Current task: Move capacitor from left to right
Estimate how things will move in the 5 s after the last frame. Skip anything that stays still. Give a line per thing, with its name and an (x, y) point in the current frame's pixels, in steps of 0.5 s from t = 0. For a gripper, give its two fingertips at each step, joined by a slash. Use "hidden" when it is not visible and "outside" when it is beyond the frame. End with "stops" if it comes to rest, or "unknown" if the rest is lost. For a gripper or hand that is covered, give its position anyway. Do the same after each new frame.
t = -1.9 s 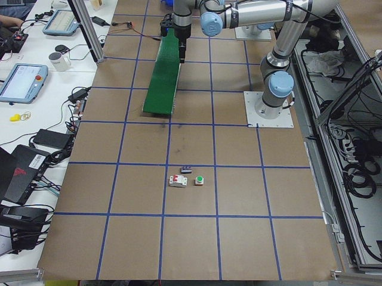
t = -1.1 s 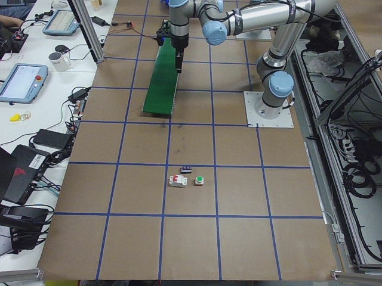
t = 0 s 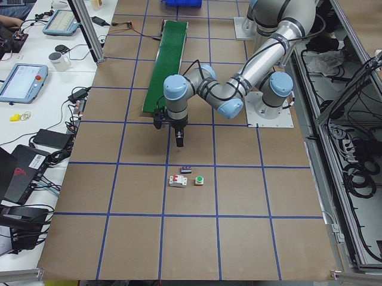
dark cylindrical capacitor: (186, 170) (186, 170) (186, 170) (186, 170) (186, 170) (186, 169) (186, 167) (182, 155) (176, 135) (170, 115) (165, 108)
robot's left gripper: (181, 145)/(180, 129) (180, 159)/(180, 143) (185, 167)/(185, 151) (186, 170)/(185, 155) (187, 170)/(187, 155) (188, 172)/(188, 156) (189, 170)/(188, 160) (189, 167)/(189, 162) (189, 149)/(189, 143) (172, 120)/(173, 115) (159, 107)/(160, 102)

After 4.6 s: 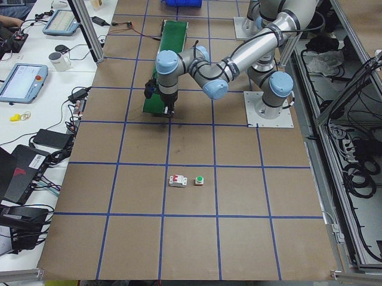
dark cylindrical capacitor: (169, 112) (164, 108) (159, 104) (157, 101) (158, 98) (159, 94) (160, 88) (161, 83) (163, 78) (164, 73) (165, 68)
robot's left gripper: (169, 117)/(171, 112) (158, 107)/(160, 102) (158, 105)/(159, 100) (159, 106)/(160, 100) (162, 98)/(164, 86) (173, 79)/(174, 67) (178, 77)/(180, 65) stops
robot's right gripper: outside outside outside outside outside (182, 8)/(181, 0) (175, 21)/(175, 14) (176, 25)/(175, 19) stops

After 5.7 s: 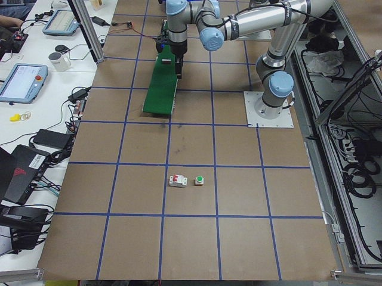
robot's right gripper: (175, 26)/(174, 19) (175, 26)/(174, 20) (175, 26)/(174, 20) (173, 27)/(173, 20) (172, 27)/(172, 21) (172, 27)/(172, 21) (172, 28)/(172, 21) (173, 29)/(173, 23) (178, 29)/(178, 24) (177, 21)/(177, 18) outside

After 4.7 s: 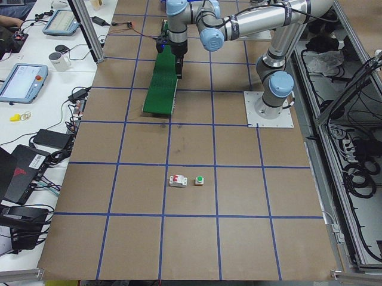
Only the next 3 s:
robot's right gripper: (175, 11)/(175, 9) outside outside outside outside outside outside

